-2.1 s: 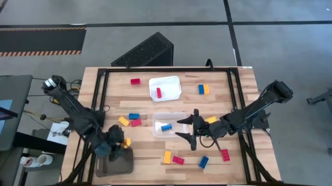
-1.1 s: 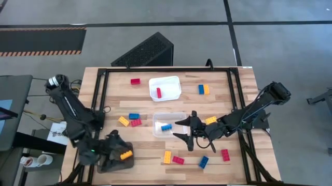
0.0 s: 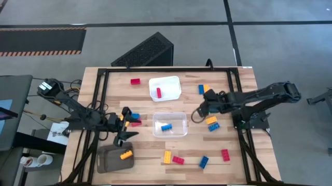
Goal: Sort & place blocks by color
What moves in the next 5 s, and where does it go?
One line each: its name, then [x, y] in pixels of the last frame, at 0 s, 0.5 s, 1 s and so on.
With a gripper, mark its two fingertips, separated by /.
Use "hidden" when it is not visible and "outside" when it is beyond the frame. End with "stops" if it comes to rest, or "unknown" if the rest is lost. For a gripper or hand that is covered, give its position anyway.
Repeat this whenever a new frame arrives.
red block: [225, 155] [225, 155] [225, 155] [225, 155] [225, 155] [225, 155] [225, 155] [225, 154] [202, 127] [182, 91] [173, 83]
robot's left gripper: [141, 122]/[139, 132] [140, 122]/[138, 132] [141, 111]/[141, 120] [143, 113]/[142, 122] [143, 111]/[142, 121] [144, 112]/[143, 121] [144, 112]/[143, 122] [145, 113]/[144, 123] [147, 114]/[146, 123] stops
robot's right gripper: [201, 104]/[209, 99] [207, 114]/[213, 108] [208, 107]/[215, 101] [211, 122]/[217, 117] [224, 144]/[232, 139] [223, 151]/[231, 147] [222, 159]/[230, 155] [223, 156]/[225, 154] [198, 128]/[200, 125] [176, 91]/[178, 88] [169, 83]/[172, 81]

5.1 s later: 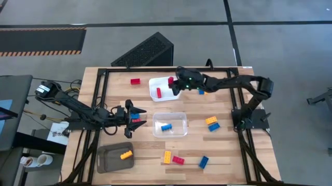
red block: [171, 83] [165, 95] stops
robot's left gripper: [146, 112]/[147, 121] [147, 112]/[147, 121] [147, 112]/[147, 121] [147, 113]/[147, 121] [147, 113]/[147, 121] [147, 113]/[147, 122] [146, 109]/[149, 117] [135, 110]/[137, 116] [131, 108]/[133, 116] [131, 111]/[132, 120] [132, 111]/[132, 120]
robot's right gripper: [169, 84]/[171, 82] [170, 86]/[175, 82] [192, 103]/[197, 97] [208, 119]/[213, 112] [212, 131]/[214, 122] [217, 131]/[218, 122] [213, 129]/[214, 121] [201, 134]/[203, 126] [197, 134]/[198, 125] stops

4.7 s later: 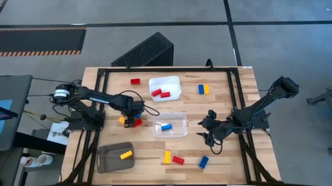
blue block: [136, 115] [136, 116] [145, 118] [158, 123] [165, 124] [172, 129] [176, 132] stops
robot's left gripper: [132, 111]/[132, 120] [133, 112]/[132, 119] [132, 106]/[132, 109] [156, 115]/[156, 119] [166, 124]/[166, 128] [166, 121]/[166, 129] [163, 120]/[163, 130] [156, 123]/[155, 132] stops
robot's right gripper: [197, 133]/[198, 124] [196, 133]/[198, 124] [194, 133]/[195, 124] [188, 132]/[189, 121] [188, 134]/[189, 123] [188, 134]/[189, 123] [191, 128]/[193, 119] [205, 119]/[210, 112] [210, 122]/[212, 114] [213, 124]/[214, 115] [210, 122]/[210, 113]

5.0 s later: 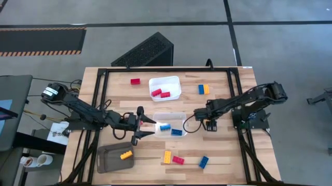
yellow block: [211, 120] hidden [209, 121] [209, 121] [209, 121] [203, 120] [194, 119] [184, 118] [169, 122] [158, 124] [153, 121]
robot's right gripper: [210, 122]/[210, 113] [210, 127]/[210, 118] [211, 120]/[211, 112] [209, 121]/[208, 113] [208, 121]/[208, 113] [209, 122]/[209, 114] [208, 118]/[208, 115] [182, 120]/[182, 116] [166, 125]/[165, 120] [155, 126]/[155, 121] [152, 125]/[152, 119]

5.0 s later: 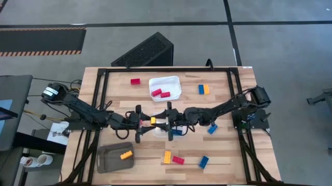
yellow block: [153, 121] [144, 123] [133, 136] [125, 151] [124, 155] stops
robot's left gripper: [156, 120]/[156, 126] [150, 120]/[150, 124] [131, 138]/[131, 141] [123, 151]/[123, 155] [126, 149]/[125, 160] [137, 136]/[137, 146] [143, 131]/[140, 141] [143, 128]/[140, 137] stops
robot's right gripper: [152, 125]/[152, 119] [156, 127]/[156, 119] [165, 129]/[166, 120] [165, 129]/[166, 121] [166, 129]/[167, 121] [168, 129]/[169, 121] [173, 136]/[174, 128] [177, 155]/[178, 147] [178, 163]/[179, 155] [179, 164]/[181, 152] [178, 169]/[179, 158]

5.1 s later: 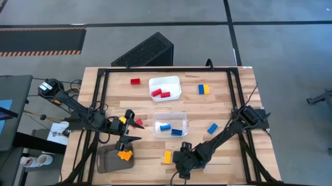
red block: hidden hidden hidden [169, 124] [169, 108] [170, 88] [172, 91] stops
robot's right gripper: [178, 168]/[180, 157] [179, 166]/[181, 156] [184, 159]/[184, 155] [175, 135]/[175, 129] [163, 95]/[164, 91] [170, 87]/[172, 82] [173, 92]/[176, 86] [182, 110]/[184, 103] [198, 121]/[200, 115] [211, 130]/[212, 123] [214, 132]/[214, 125]

